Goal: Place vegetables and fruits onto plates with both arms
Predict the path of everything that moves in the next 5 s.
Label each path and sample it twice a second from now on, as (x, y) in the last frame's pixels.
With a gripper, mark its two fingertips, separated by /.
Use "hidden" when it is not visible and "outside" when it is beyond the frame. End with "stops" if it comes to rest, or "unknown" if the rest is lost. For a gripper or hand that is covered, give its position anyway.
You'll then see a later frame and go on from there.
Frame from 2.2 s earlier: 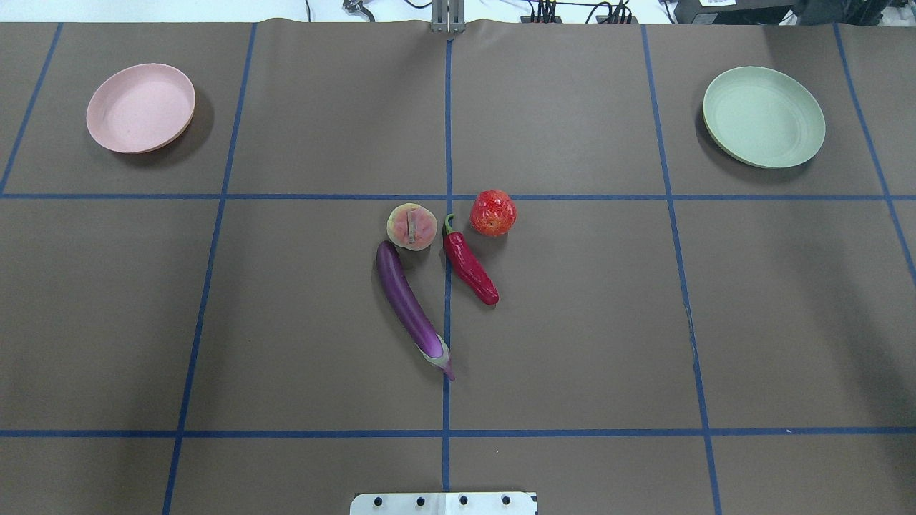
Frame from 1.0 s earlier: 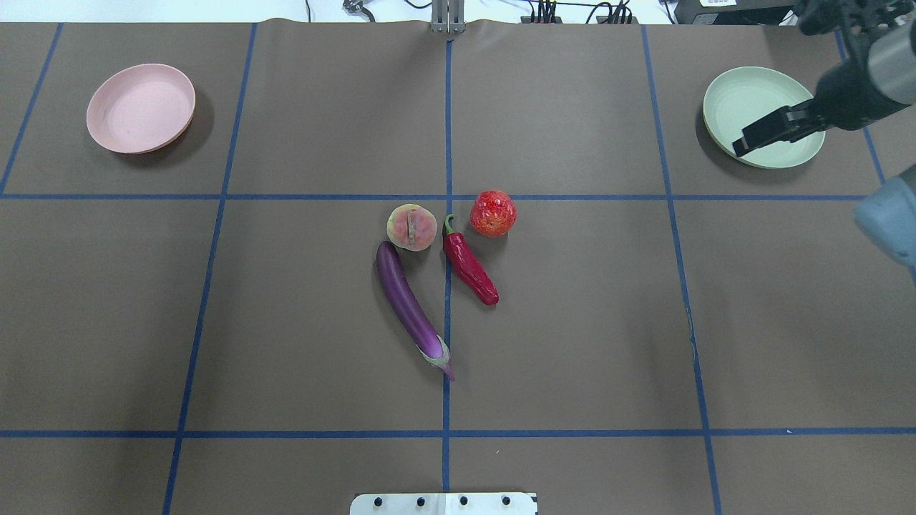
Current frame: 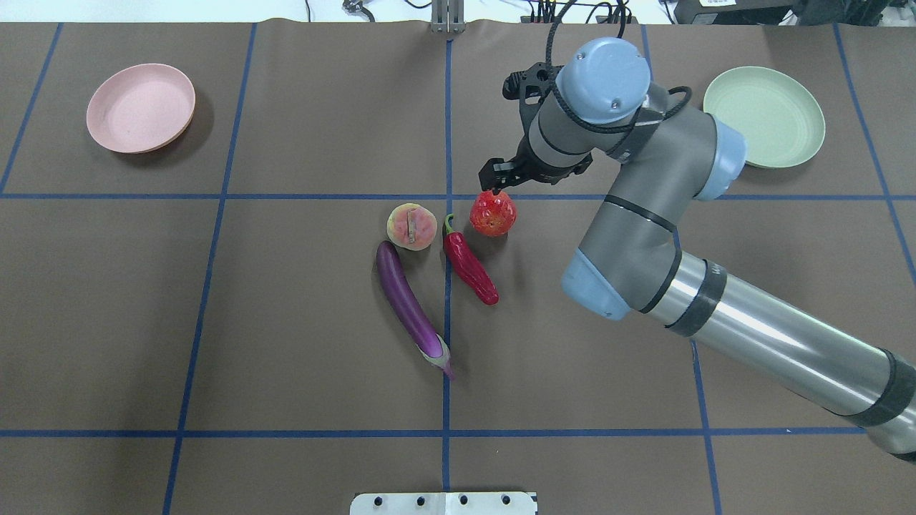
red pomegranate: (492, 213) (492, 213) (492, 213) (493, 210) (513, 189) (573, 131) (683, 104) (739, 99) (760, 125) (798, 137) (806, 130)
robot's right gripper: (495, 191)/(548, 181) (463, 200)/(515, 190) (464, 208)/(514, 197) (470, 216)/(512, 205) (474, 196)/(515, 185) (547, 136)/(585, 119) (663, 111)/(692, 93) (721, 106)/(749, 89) (700, 94)/(739, 80) (552, 115)/(598, 112) (419, 164)/(471, 165)

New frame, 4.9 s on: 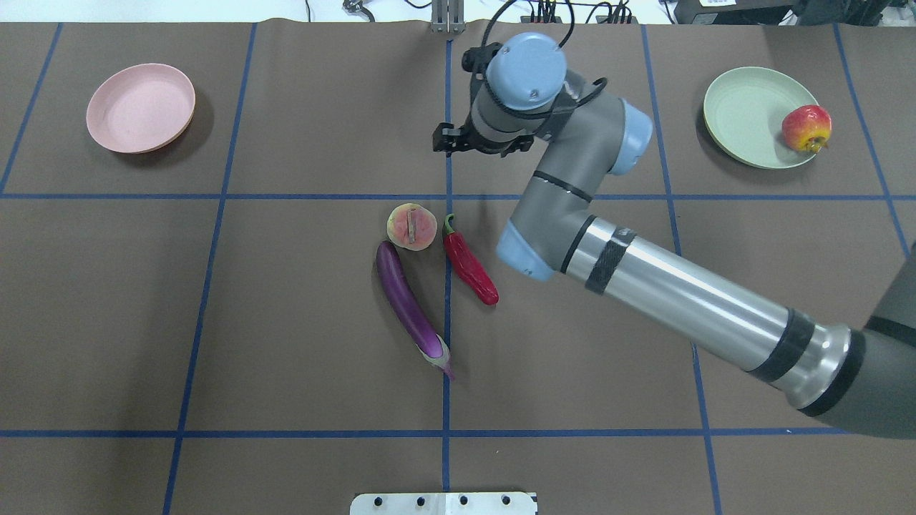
peach: (412, 226) (412, 226) (412, 226) (412, 226) (412, 223) (435, 193) (515, 123) (691, 93) (757, 113) (764, 140) (756, 135)
robot's right gripper: (450, 152)/(500, 152) (377, 189)/(431, 190) (383, 209)/(435, 207) (386, 224)/(438, 221) (389, 227)/(440, 224) (393, 190)/(439, 186) (496, 125)/(540, 114) (672, 100)/(709, 82) (741, 121)/(777, 101) (745, 111)/(785, 96) (779, 99)/(823, 87)

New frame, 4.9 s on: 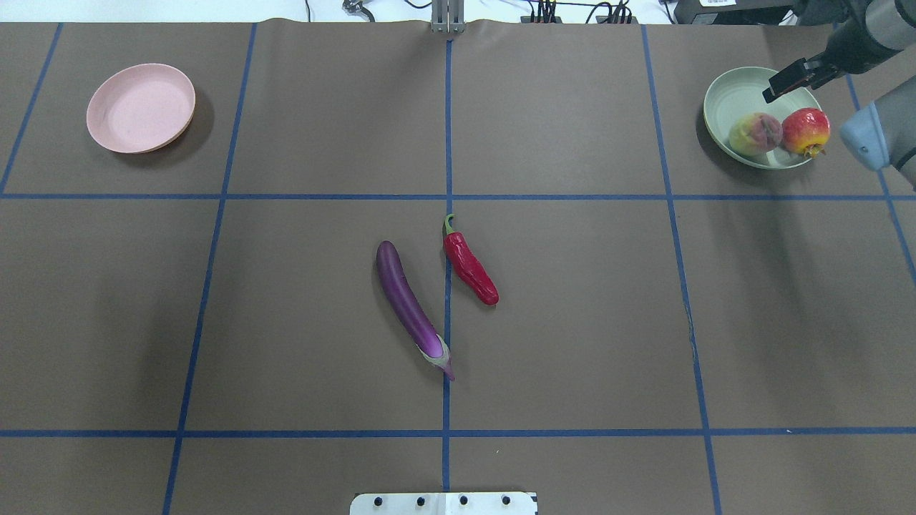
purple eggplant: (411, 308) (411, 308) (411, 308) (411, 308) (411, 308) (410, 304) (379, 256) (257, 173) (132, 119) hidden hidden
robot's left gripper: outside outside/(20, 112) (125, 157)/(173, 163) (275, 239)/(326, 233) (362, 268)/(414, 256) (378, 272)/(411, 265) (359, 218)/(381, 216) (254, 118)/(276, 126) (141, 77)/(159, 89) (131, 81)/(157, 101) (154, 65)/(201, 90)
robot's right gripper: (766, 99)/(808, 86) (847, 121)/(894, 114) outside outside outside outside stops

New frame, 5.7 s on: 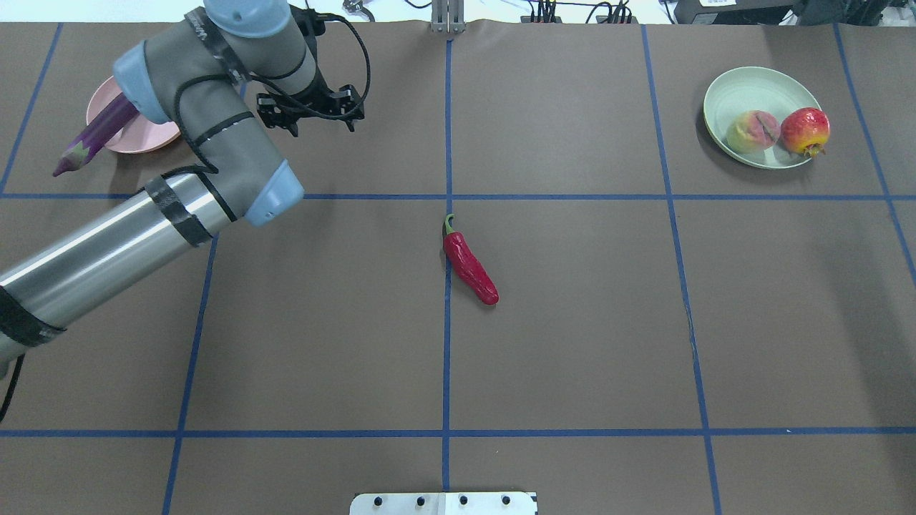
red chili pepper: (469, 265) (469, 265) (469, 265) (469, 265) (445, 234) (408, 185) (347, 140) (231, 103) (147, 79) (154, 91) (170, 103)
robot's left gripper: (302, 137)/(353, 132) (406, 224)/(455, 206) (436, 271)/(481, 256) (442, 273)/(475, 263) (450, 269)/(472, 263) (434, 212)/(452, 209) (316, 113)/(335, 116) (196, 64)/(213, 72) (134, 75)/(154, 86) (120, 68)/(165, 95) (114, 65)/(161, 85)

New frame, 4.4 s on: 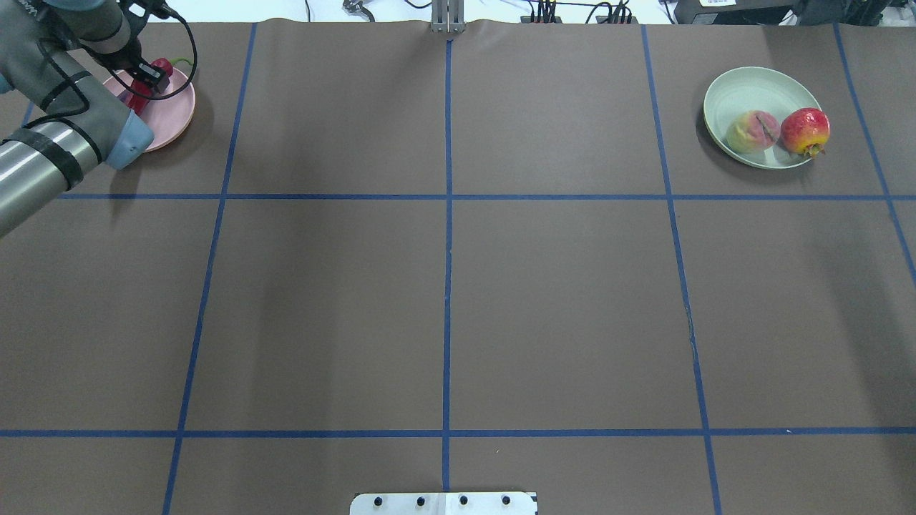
red chili pepper: (147, 86) (170, 103) stops
robot's left gripper: (119, 69)/(161, 94) (123, 66)/(169, 89) (55, 64)/(106, 78) outside outside outside outside outside stops

